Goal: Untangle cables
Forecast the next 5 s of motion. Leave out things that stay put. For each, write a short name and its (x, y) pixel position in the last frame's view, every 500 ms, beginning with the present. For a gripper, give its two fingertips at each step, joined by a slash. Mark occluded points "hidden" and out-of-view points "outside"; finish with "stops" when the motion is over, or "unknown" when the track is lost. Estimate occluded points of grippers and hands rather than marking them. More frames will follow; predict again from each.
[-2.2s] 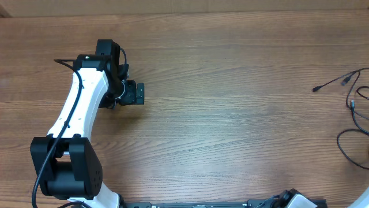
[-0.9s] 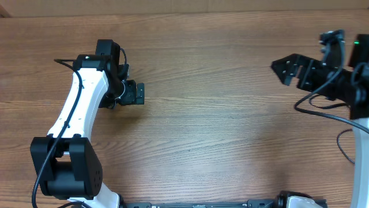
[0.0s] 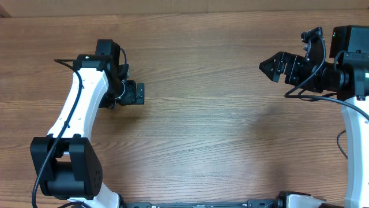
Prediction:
robot's left gripper: (115, 104)/(143, 101) (115, 104)/(143, 101) (115, 104)/(143, 101) (122, 101)/(150, 101) (145, 98)/(175, 106) (140, 99)/(172, 110) (148, 95)/(177, 107) (136, 101)/(165, 117) (117, 100)/(150, 115) (101, 110)/(138, 122) (100, 112)/(134, 117)

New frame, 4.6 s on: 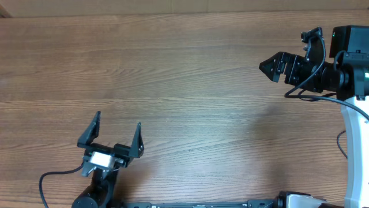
robot's left gripper: (102, 111)/(138, 122) (102, 114)/(135, 117) (106, 121)/(136, 123) stops
robot's right gripper: (262, 67)/(287, 74) (262, 67)/(287, 74) (262, 67)/(287, 74) (262, 67)/(287, 74) (262, 67)/(287, 74) (262, 67)/(287, 74) (262, 66)/(287, 74) (245, 78)/(269, 79) (241, 108)/(261, 107) (245, 119)/(266, 114) (252, 121)/(275, 115)

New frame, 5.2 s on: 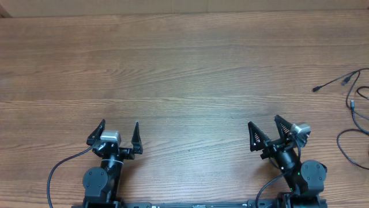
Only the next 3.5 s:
robot's right gripper: (251, 123)/(275, 116) (265, 114)/(291, 112) (270, 113)/(297, 114) (253, 122)/(284, 113) stops

